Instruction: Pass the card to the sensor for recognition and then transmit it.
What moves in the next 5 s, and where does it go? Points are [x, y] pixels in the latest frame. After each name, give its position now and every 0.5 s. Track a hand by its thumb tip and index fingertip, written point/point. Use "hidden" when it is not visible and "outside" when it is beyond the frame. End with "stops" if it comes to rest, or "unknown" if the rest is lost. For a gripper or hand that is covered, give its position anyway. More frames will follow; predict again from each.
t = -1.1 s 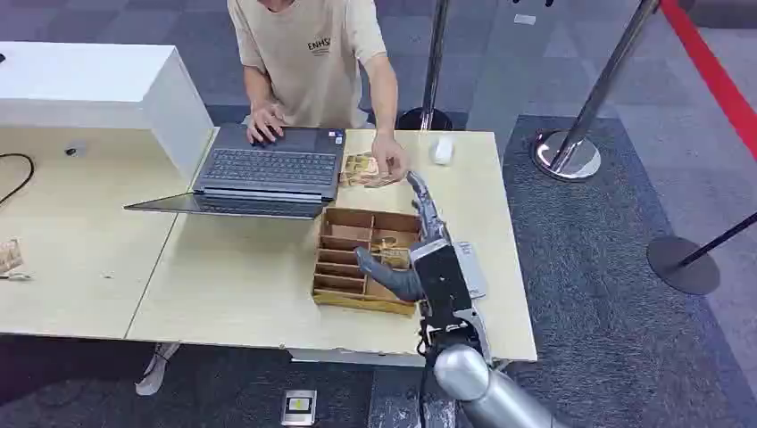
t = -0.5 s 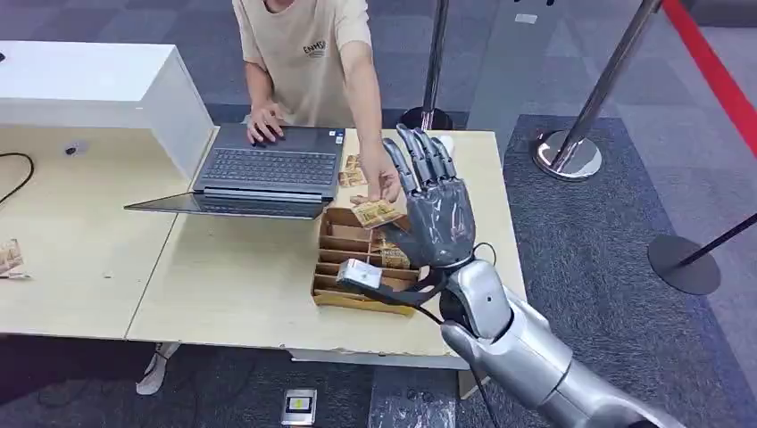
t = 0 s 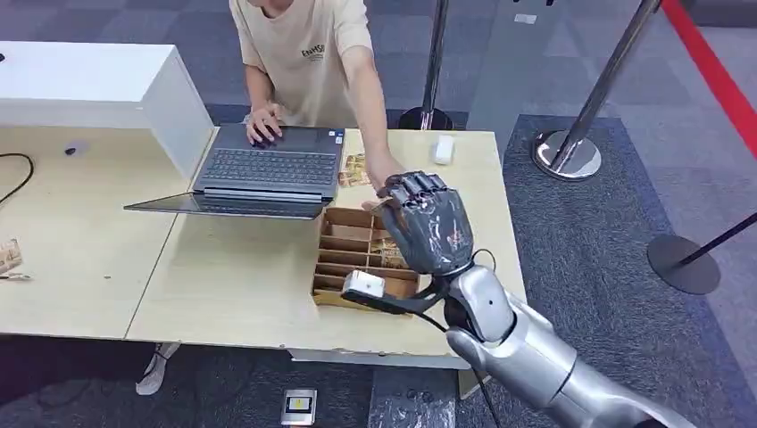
yellow printed card: [382, 206] [397, 203] [450, 221] [473, 251] [474, 250] [448, 185] [413, 118] [395, 124] [398, 146] [393, 173] [384, 188]
robot hand: [381, 209]/[381, 192] [394, 208]/[389, 196] [450, 232]/[455, 212] [469, 259]/[478, 244] [471, 256]/[480, 240] [449, 193]/[455, 170] [414, 129]/[416, 104] [390, 134]/[386, 117] [410, 151]/[404, 116] [414, 184]/[418, 124] [391, 224]/[431, 166]
human hand on the left: [285, 123]/[280, 136] [287, 122]/[285, 138] [286, 122]/[284, 138] [289, 123]/[287, 137] [277, 124]/[274, 140] [258, 127]/[252, 144] [269, 127]/[263, 143] [287, 125]/[284, 140] [285, 125]/[281, 140] stops
human hand on the right: [375, 199]/[388, 202] [350, 169]/[343, 180] [358, 149]/[371, 164] [360, 152]/[372, 166] [361, 154]/[373, 167] [361, 154]/[373, 168] [367, 143]/[378, 158] [385, 123]/[389, 142] [400, 136]/[400, 158] [398, 163]/[409, 175] [384, 177]/[396, 192]

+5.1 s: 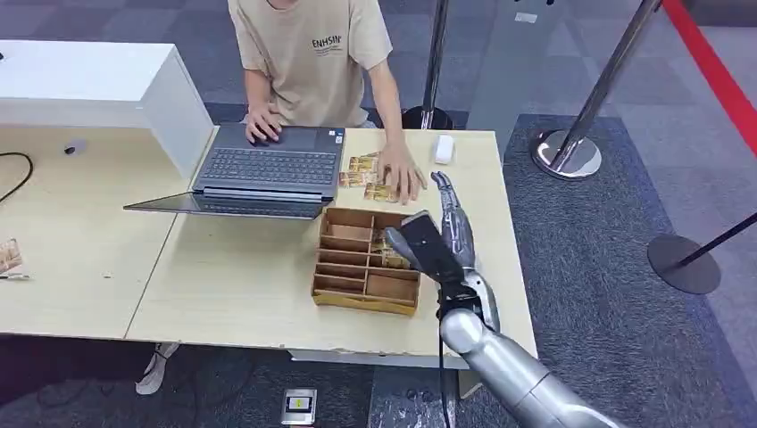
yellow printed card: [382, 192] [392, 190] [395, 189] [396, 189] [397, 188] [397, 188] [397, 188] [397, 188] hidden [397, 188] [397, 188]
yellow printed card: [396, 257] [396, 257] [396, 257] [396, 257] [397, 258] [399, 267] [400, 262] [401, 255] [395, 186] [392, 140] [389, 161]
robot hand: [387, 232]/[434, 175] [377, 248]/[402, 186] [380, 268]/[389, 219] [382, 271]/[389, 229] [385, 273]/[390, 240] [389, 270]/[391, 251] [390, 261]/[391, 245] [389, 250]/[389, 235] [382, 191]/[382, 175] [387, 151]/[385, 134] [392, 156]/[385, 119]
human hand on the left: [280, 127]/[277, 140] [282, 127]/[278, 140] [290, 32]/[297, 31] [290, 22]/[294, 17] [291, 14]/[291, 6] [290, 14]/[288, 5] [289, 13]/[288, 4] [288, 11]/[288, 3] [267, 75]/[261, 74] [252, 119]/[245, 123] [252, 121]/[245, 125]
human hand on the right: [381, 180]/[394, 195] [380, 183]/[390, 193] [383, 183]/[395, 192] [387, 181]/[398, 190] [390, 180]/[400, 189] [391, 180]/[401, 189] [392, 180]/[401, 189] [392, 180]/[401, 189] [390, 173]/[400, 184] [389, 148]/[389, 165] [384, 161]/[387, 173]

